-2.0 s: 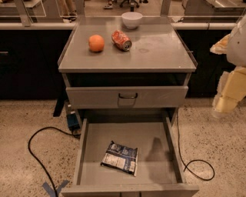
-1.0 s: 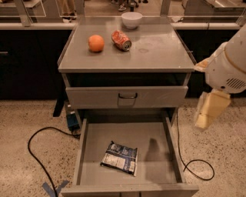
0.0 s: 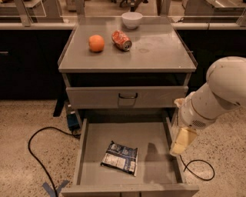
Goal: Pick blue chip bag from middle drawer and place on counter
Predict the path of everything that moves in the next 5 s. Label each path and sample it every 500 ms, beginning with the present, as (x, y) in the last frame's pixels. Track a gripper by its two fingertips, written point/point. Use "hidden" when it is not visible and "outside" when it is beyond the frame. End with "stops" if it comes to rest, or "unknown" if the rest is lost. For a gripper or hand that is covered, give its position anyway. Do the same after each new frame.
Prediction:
robot gripper with yellow fingers: (174, 154)/(175, 102) (171, 155)/(172, 103) (163, 157)/(164, 109) (155, 160)/(157, 117) (152, 164)/(154, 123) (147, 166)/(150, 128) (138, 168)/(141, 131) (128, 172)/(133, 140) (124, 171)/(128, 145) (119, 169)/(122, 151) (118, 167)/(120, 154)

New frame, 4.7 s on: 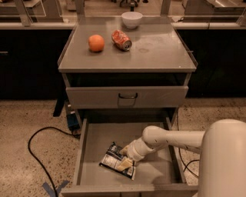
blue chip bag: (119, 161) (119, 161) (119, 162) (119, 162) (119, 162) (121, 157) (122, 155) stops
robot gripper with yellow fingers: (118, 169)/(120, 152) (118, 166)/(120, 155) (118, 164)/(119, 157) (118, 162)/(119, 159) (118, 162)/(119, 159) (119, 174)/(122, 150) (118, 178)/(123, 146) (117, 178)/(123, 145) (116, 176)/(123, 147) (117, 169)/(122, 149) (118, 162)/(121, 151)

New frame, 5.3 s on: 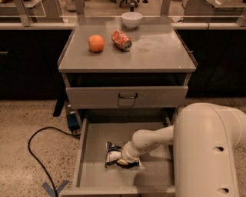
blue chip bag: (122, 156) (120, 151) (116, 134) (130, 119) (139, 107) (142, 91) (143, 65) (139, 46) (133, 43) (134, 41) (141, 33)
red soda can: (121, 40) (121, 40) (121, 40) (121, 40) (121, 40) (121, 40) (121, 40) (121, 40) (121, 40) (120, 40) (117, 37)
robot gripper with yellow fingers: (118, 161)/(120, 154) (117, 155)/(119, 149) (117, 136)/(117, 130) (133, 121)/(134, 114) (142, 109)/(143, 101) (146, 94)/(147, 85) (147, 68)/(149, 59) (144, 48)/(146, 38) (136, 45)/(138, 36) (134, 43)/(137, 36) (140, 34)/(143, 29)

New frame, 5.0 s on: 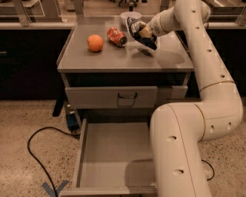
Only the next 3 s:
blue chip bag: (141, 33) (149, 35) (154, 40) stops
robot gripper with yellow fingers: (140, 34)/(143, 29) (147, 36)/(150, 31) (152, 41)/(155, 36) (152, 41)/(155, 36) (150, 43)/(155, 35) (147, 47)/(155, 33) (143, 51)/(155, 30)

